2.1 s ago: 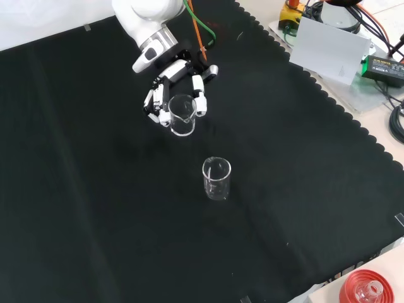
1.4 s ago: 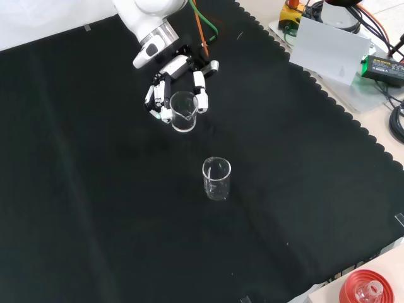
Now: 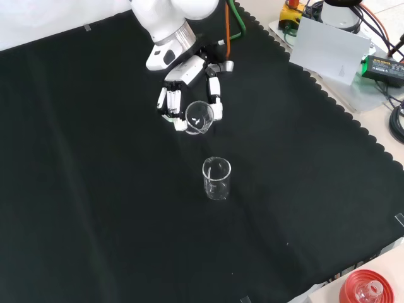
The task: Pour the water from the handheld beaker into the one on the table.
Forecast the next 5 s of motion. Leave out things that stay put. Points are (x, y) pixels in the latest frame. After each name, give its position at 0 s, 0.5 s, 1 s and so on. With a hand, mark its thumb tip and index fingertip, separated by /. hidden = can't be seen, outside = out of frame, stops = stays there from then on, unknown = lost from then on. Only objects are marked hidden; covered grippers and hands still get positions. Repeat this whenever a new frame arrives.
clear glass beaker: (199, 118) (201, 125) (202, 133) (204, 139) (205, 141) (208, 141) (211, 141) (212, 140) (214, 139) (214, 140) (213, 142)
white five-fingered robot hand: (217, 117)/(182, 128) (218, 124)/(184, 136) (219, 131)/(185, 144) (220, 137)/(186, 151) (221, 139)/(188, 154) (224, 139)/(192, 156) (226, 139)/(195, 157) (227, 137)/(196, 156) (228, 136)/(197, 155) (228, 138)/(197, 157) (227, 139)/(196, 159)

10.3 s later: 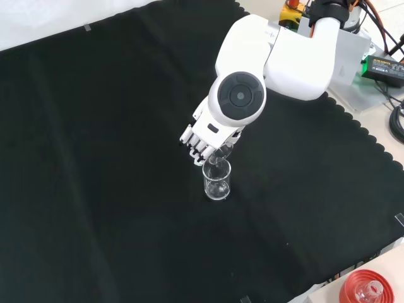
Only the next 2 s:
clear glass beaker: (218, 146) (218, 145) (218, 144) (216, 142) (213, 137)
white five-fingered robot hand: (232, 142)/(199, 163) (232, 141)/(199, 162) (232, 140)/(199, 161) (231, 138)/(197, 159) (228, 135)/(194, 153)

